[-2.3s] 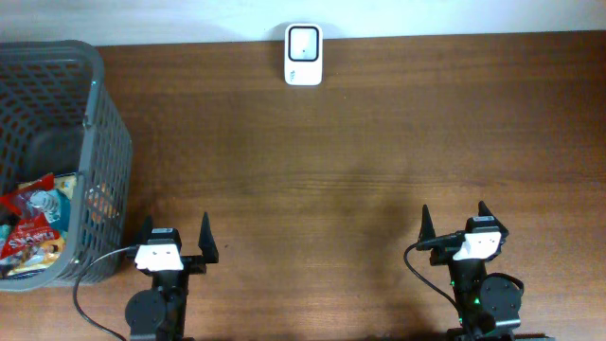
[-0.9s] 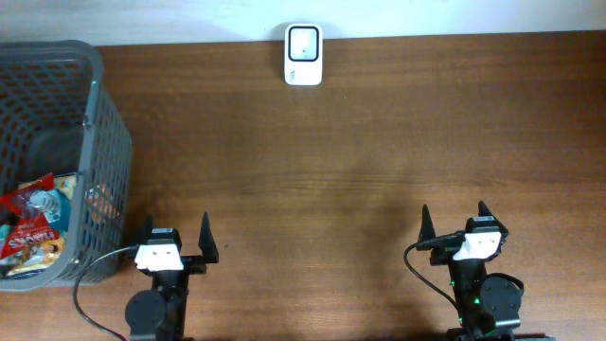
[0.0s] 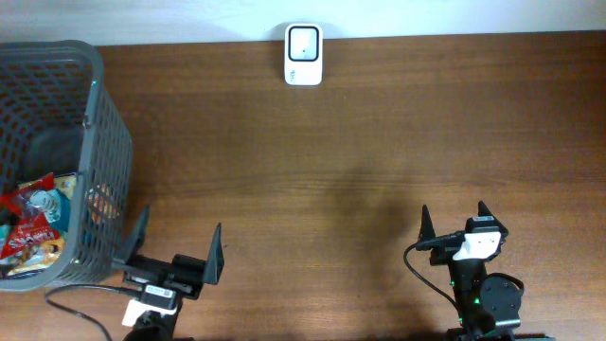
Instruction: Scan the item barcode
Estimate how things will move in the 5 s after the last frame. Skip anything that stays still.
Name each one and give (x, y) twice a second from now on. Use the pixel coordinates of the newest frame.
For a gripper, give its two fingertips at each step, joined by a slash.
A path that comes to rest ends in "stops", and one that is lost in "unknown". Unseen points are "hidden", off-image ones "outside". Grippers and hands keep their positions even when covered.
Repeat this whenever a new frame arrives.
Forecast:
robot's left gripper: (149, 204)/(215, 221) (144, 147)/(212, 173) (160, 93)/(217, 110) (122, 91)/(181, 80) (3, 130)/(56, 85) outside/(12, 138) (5, 206)/(39, 169) (29, 218)/(66, 182) (49, 221)/(82, 194) (59, 213)/(77, 197) (60, 221)/(90, 194)

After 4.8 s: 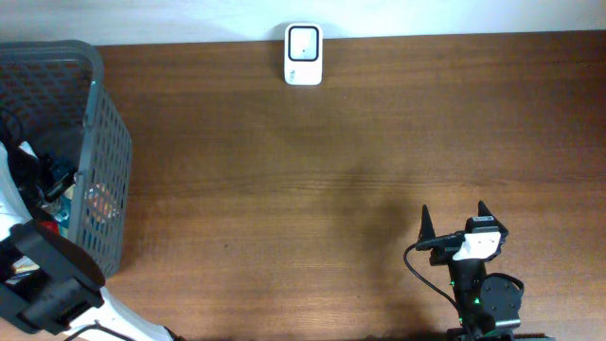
teal mouthwash bottle: (56, 207) (58, 203) (52, 189) (40, 129) (129, 51) (299, 53) (350, 99) (360, 121) stops
robot's left gripper: (57, 220)/(88, 192) (66, 219)/(88, 200) (59, 207)/(74, 194) (6, 146)/(21, 131) (110, 60)/(129, 53) (298, 44)/(314, 44) (355, 93)/(370, 96) (360, 95)/(380, 101) (362, 70)/(393, 78) (233, 27)/(285, 25) (26, 68)/(78, 36)

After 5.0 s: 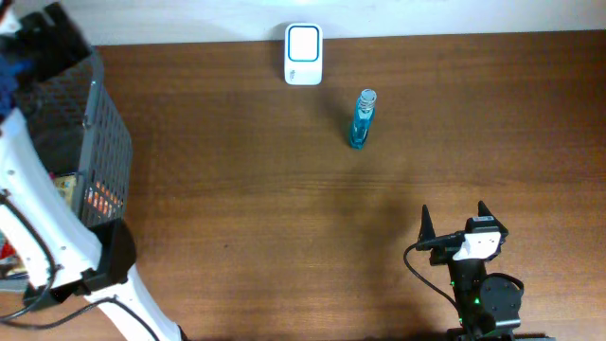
red snack packet: (28, 216) (28, 216) (31, 214) (33, 212) (15, 174) (123, 50) (270, 99) (290, 110) (310, 121) stops
robot's left gripper: (26, 68)/(78, 36) (2, 202)/(45, 166) (23, 214)/(59, 185) (32, 229)/(49, 216) (10, 161)/(15, 155) (112, 38)/(118, 35) (272, 87)/(277, 86) (299, 109)/(318, 107) (231, 74)/(258, 69) (2, 74)/(55, 38) outside/(28, 156)

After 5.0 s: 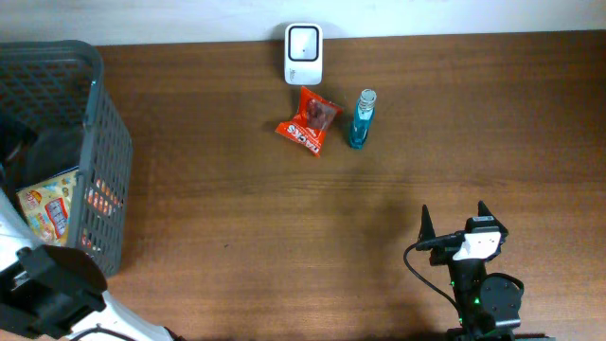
red snack packet: (310, 121) (310, 121) (310, 121) (310, 121) (310, 121) (310, 121) (329, 121) stops
yellow snack bag: (56, 219) (56, 219) (57, 215) (103, 155) (194, 82) (260, 118) (279, 137) stops
robot's left gripper: outside/(28, 150) (48, 231)/(80, 198) (70, 229)/(70, 228) (9, 133)/(9, 133) (191, 79)/(191, 79) (262, 123)/(262, 123) (280, 144)/(309, 143) (192, 71)/(227, 59) outside/(27, 87) (51, 202)/(71, 178) (85, 218)/(102, 198)

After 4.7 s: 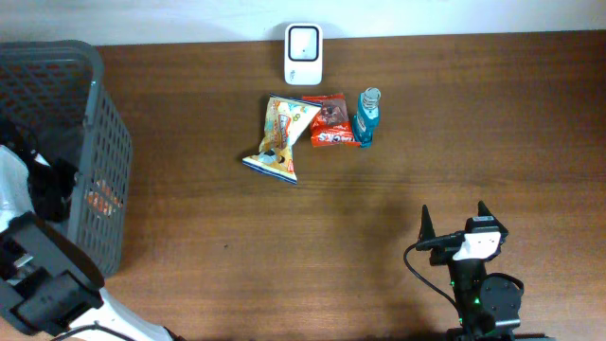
small orange pack: (103, 199) (102, 200) (73, 165) (190, 88) (256, 90) (299, 113) (319, 124) stops
robot's left gripper: (77, 215)/(95, 195) (90, 218)/(104, 202) (96, 201)/(96, 201) (150, 75)/(150, 75) (307, 108)/(307, 108) (286, 103)/(327, 105) (36, 119)/(91, 85) outside/(38, 143) outside/(26, 192) (15, 228)/(61, 205) outside/(48, 210)

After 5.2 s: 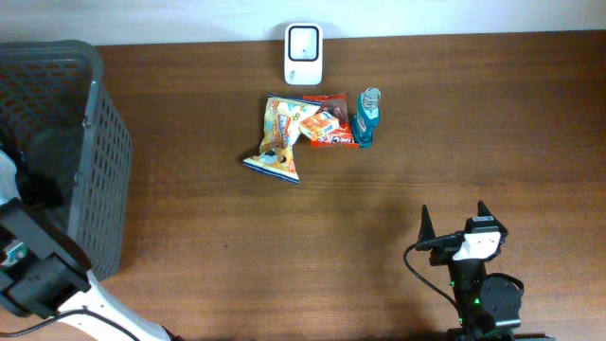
small teal tissue pack: (12, 245) (12, 245) hidden hidden hidden (3, 156) (203, 39) hidden (313, 100) stops
robot's left gripper: outside/(51, 212) (40, 235)/(69, 227) (37, 248)/(64, 228) (53, 259)/(71, 235) (60, 253)/(60, 253) (7, 157)/(7, 157) (194, 36)/(194, 36) (327, 109)/(329, 109) (281, 85)/(327, 87) (187, 94)/(237, 84) (185, 124)/(234, 115)

